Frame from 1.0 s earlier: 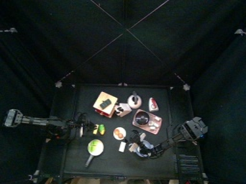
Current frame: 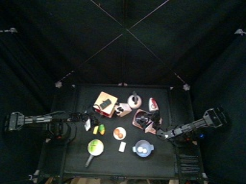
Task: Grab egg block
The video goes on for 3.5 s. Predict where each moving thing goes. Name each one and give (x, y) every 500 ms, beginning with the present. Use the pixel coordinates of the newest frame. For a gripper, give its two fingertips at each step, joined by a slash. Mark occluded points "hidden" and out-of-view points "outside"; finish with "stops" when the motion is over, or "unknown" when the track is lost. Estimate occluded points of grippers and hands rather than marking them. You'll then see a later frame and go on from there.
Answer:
left gripper: (86, 131)/(89, 129) (91, 128)/(94, 126) (94, 132)/(96, 129) (95, 135)/(97, 132) (97, 137)/(99, 133) (98, 138)/(100, 135) stops
right gripper: (145, 131)/(152, 123) (148, 130)/(151, 120) (149, 133)/(148, 123) stops

